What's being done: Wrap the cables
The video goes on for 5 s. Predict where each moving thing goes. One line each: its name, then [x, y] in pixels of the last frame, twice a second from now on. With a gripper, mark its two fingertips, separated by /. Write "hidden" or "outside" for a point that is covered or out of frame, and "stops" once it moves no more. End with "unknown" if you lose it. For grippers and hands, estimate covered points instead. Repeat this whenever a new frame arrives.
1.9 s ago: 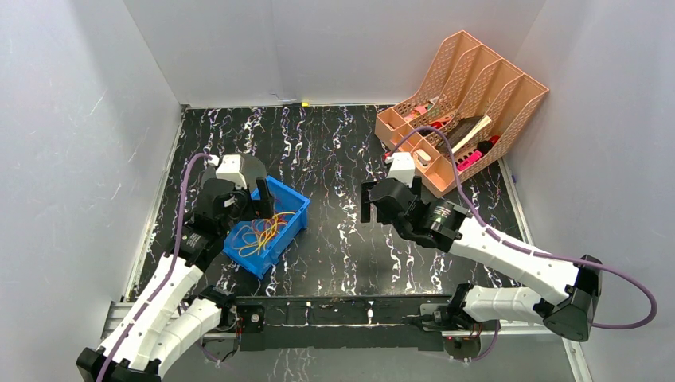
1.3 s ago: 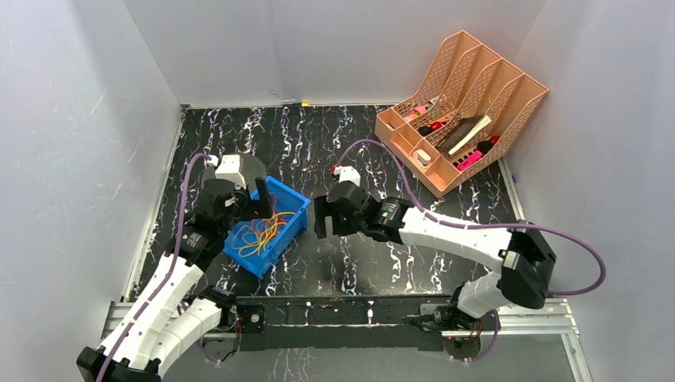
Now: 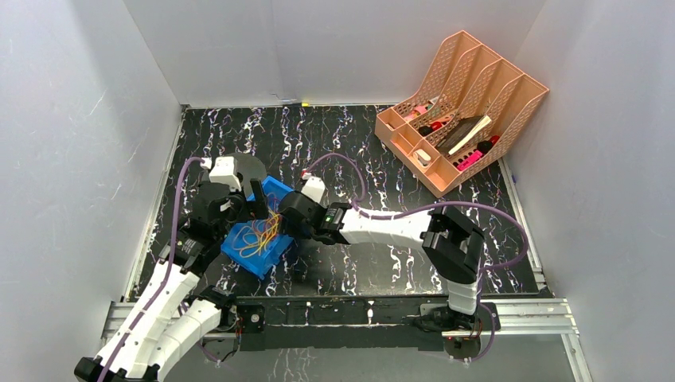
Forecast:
blue plastic bin: [263, 227] [272, 237] [314, 216] [348, 201] [361, 192] [361, 182] stops
yellow cable: [260, 235] [273, 244] [315, 221] [347, 206] [361, 194] [361, 186] stops
red cable: [262, 226] [274, 241] [314, 218] [349, 202] [362, 191] [361, 182] stops
robot's left gripper: [234, 198]/[265, 197] [233, 197]/[265, 196] [233, 197]/[265, 196] [233, 198]/[265, 197] [234, 198]/[265, 197] [236, 199]/[267, 198] [239, 201]/[270, 200] [242, 184]/[272, 182] [234, 179]/[262, 173] stops
robot's right gripper: [280, 226]/[293, 228] [296, 221]/[300, 222] [341, 200]/[345, 201] [371, 185]/[375, 185] [382, 177]/[386, 177] [378, 165]/[390, 168] [377, 153]/[402, 160] [384, 170]/[408, 177] [381, 179]/[405, 185] stops

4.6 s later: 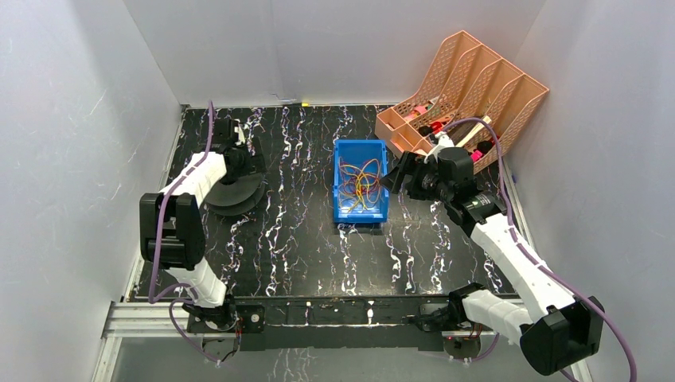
dark grey spool: [234, 187] [236, 188] [241, 192] [259, 202] [282, 213] [292, 217] stops
yellow cable: [361, 186] [361, 186] [361, 186] [361, 186] [361, 186] [361, 186] [361, 186] [361, 186] [361, 188] [357, 177] [352, 165]
robot's left gripper: [237, 177]/[263, 171] [238, 178]/[264, 172] [249, 185]/[274, 179] [275, 206]/[300, 204] [300, 217]/[325, 221] [299, 214]/[325, 219] [290, 190]/[318, 199] [275, 196]/[303, 207] stops
robot's right gripper: [381, 180]/[405, 185] [382, 183]/[405, 188] [382, 183]/[406, 188] [384, 188]/[408, 193] [388, 194]/[411, 198] [387, 183]/[407, 185] [369, 167]/[387, 164] [354, 166]/[364, 157] [344, 174]/[350, 163] [346, 163]/[346, 163] [351, 127]/[351, 127]

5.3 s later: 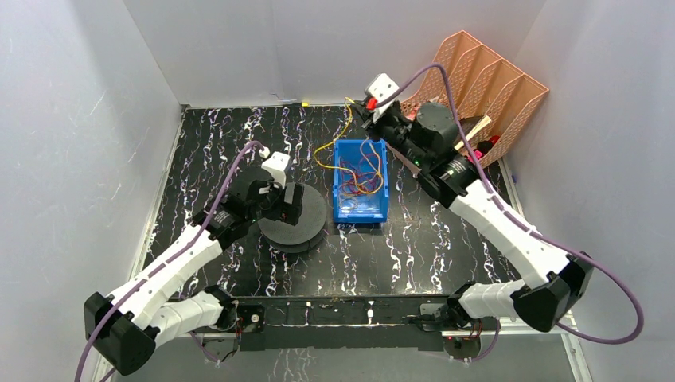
yellow cable: [349, 156] [353, 171] [356, 194] [357, 227] [354, 250] [342, 233] [339, 255] [349, 239] [315, 217] [314, 205] [315, 203]
robot's left gripper: [272, 196]/[301, 207] [275, 175]/[302, 188] [273, 164]/[293, 192] [320, 181]/[324, 211] [337, 200]/[324, 231] [336, 216]/[325, 234] [331, 223]/[331, 223] [328, 195]/[328, 195] [321, 172]/[321, 172] [311, 156]/[311, 156] [317, 170]/[317, 170]
robot's right gripper: [354, 103]/[354, 103] [373, 93]/[373, 93] [371, 135]/[371, 135] [366, 186]/[366, 186] [361, 193]/[361, 193] [344, 178]/[344, 178] [363, 192]/[363, 192] [371, 217]/[371, 200] [358, 211]/[366, 186] [340, 196]/[351, 173] [330, 193]/[343, 163]

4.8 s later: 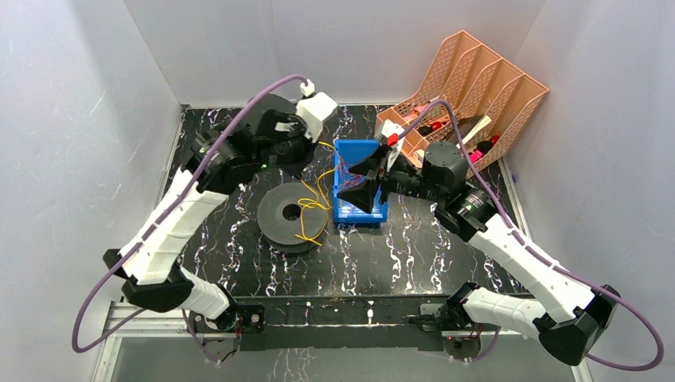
yellow cable: [315, 198] [315, 209] [313, 216] [312, 220] [324, 217] [343, 210] [355, 202] [364, 192] [363, 194] [365, 204] [364, 212]
robot's left gripper: [312, 157]/[312, 157] [317, 172]/[317, 172] [314, 174]/[314, 174] [314, 173]/[314, 173] [306, 163]/[322, 179] [290, 166]/[317, 195] [329, 204]/[346, 236] [352, 206]/[364, 240] [358, 213]/[368, 245] [360, 235]/[360, 235] [359, 209]/[359, 209]
robot's right gripper: [338, 193]/[349, 169] [329, 198]/[338, 168] [321, 221]/[321, 193] [303, 215]/[303, 209] [316, 210]/[316, 210] [335, 208]/[335, 208] [346, 198]/[346, 198] [343, 197]/[343, 197] [344, 192]/[344, 192] [356, 182]/[356, 182] [368, 200]/[383, 193]

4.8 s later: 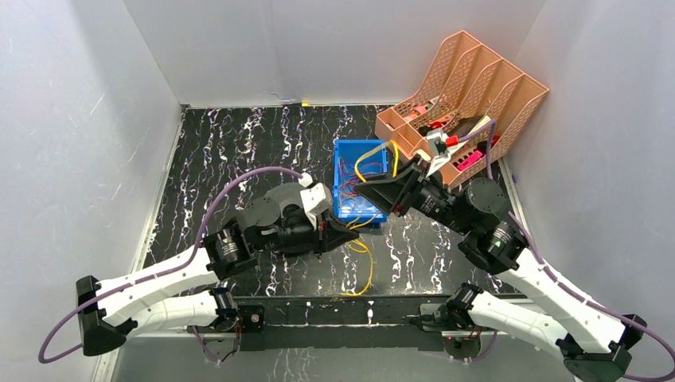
yellow cable: [368, 216] [356, 202] [352, 197] [356, 200] [364, 210] [372, 214] [389, 227] [392, 221] [367, 214] [400, 204] [407, 209]
robot's left gripper: [359, 232]/[359, 232] [354, 199]/[354, 199] [351, 192]/[351, 192] [359, 199]/[359, 199] [365, 208]/[365, 208] [374, 211]/[374, 211] [397, 221]/[402, 225] [387, 200]/[402, 216] [345, 178]/[367, 200] [368, 185]/[387, 207] [376, 186]/[393, 208]
robot's right gripper: [356, 185]/[360, 179] [376, 209]/[392, 205] [371, 231]/[387, 234] [364, 233]/[375, 235] [368, 234]/[370, 235] [378, 233]/[378, 233] [402, 217]/[402, 217] [407, 215]/[407, 215] [400, 202]/[400, 202] [426, 169]/[426, 169] [437, 159]/[437, 159]

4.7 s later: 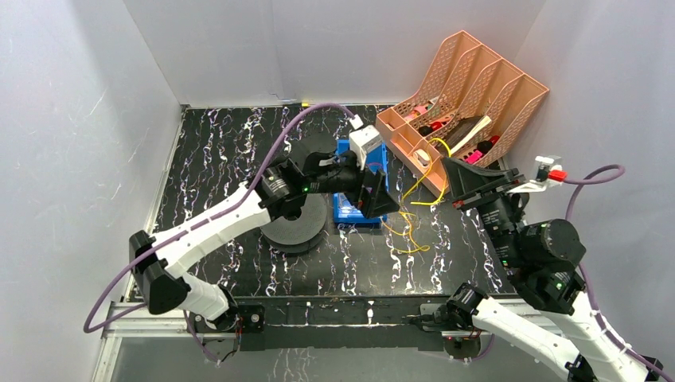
yellow cable: [416, 201] [400, 215] [385, 230] [385, 231] [383, 238] [368, 247] [365, 252] [365, 254] [365, 253] stops
robot's left gripper: [381, 184]/[398, 206] [365, 192]/[380, 214] [375, 207]/[388, 225] [384, 217]/[385, 219] [370, 236]/[370, 236] [343, 271]/[343, 271] [331, 290]/[331, 290] [331, 290]/[331, 290] [332, 289]/[332, 289] [324, 239]/[329, 269] [297, 208]/[319, 231]
robot's right gripper: [443, 157]/[443, 157] [399, 172]/[399, 172] [378, 178]/[378, 178] [378, 183]/[378, 183] [379, 196]/[389, 189] [369, 241]/[376, 214] [351, 263]/[341, 234] [349, 272]/[338, 254] [342, 267]/[342, 267] [356, 267]/[356, 267] [369, 234]/[369, 234]

